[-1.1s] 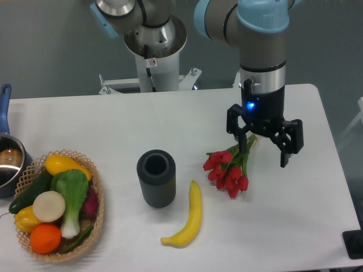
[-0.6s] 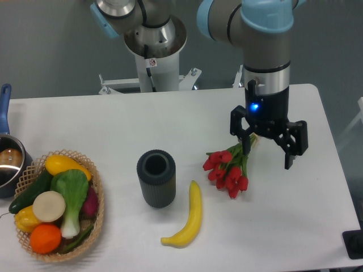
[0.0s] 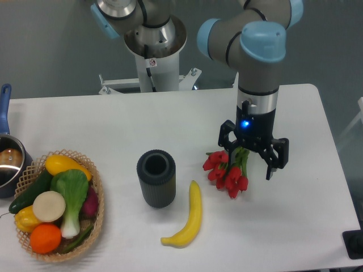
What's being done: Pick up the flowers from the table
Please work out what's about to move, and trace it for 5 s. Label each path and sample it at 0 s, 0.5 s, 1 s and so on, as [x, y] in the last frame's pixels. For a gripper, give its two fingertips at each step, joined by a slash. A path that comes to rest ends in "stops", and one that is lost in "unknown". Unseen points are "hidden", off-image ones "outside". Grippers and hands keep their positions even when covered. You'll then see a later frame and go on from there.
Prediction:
gripper: [268, 177]/[233, 163] [279, 170]/[247, 155] [275, 155]/[249, 137] [271, 156]/[244, 138] [263, 157]/[239, 139] [259, 153]/[235, 135] [260, 157]/[237, 139] [256, 158]/[234, 139] [248, 159]/[227, 140] [252, 160]/[231, 141] [248, 160]/[232, 145]

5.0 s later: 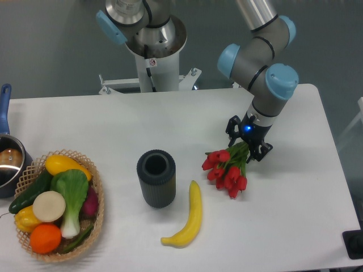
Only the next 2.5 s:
red tulip bouquet: [230, 166] [231, 167] [234, 171] [245, 165] [255, 155] [259, 150]
gripper: [248, 160]/[232, 145] [244, 158]/[235, 150] [249, 160]/[240, 153] [257, 167]/[245, 160] [264, 160]/[248, 153] [264, 158]/[248, 150]

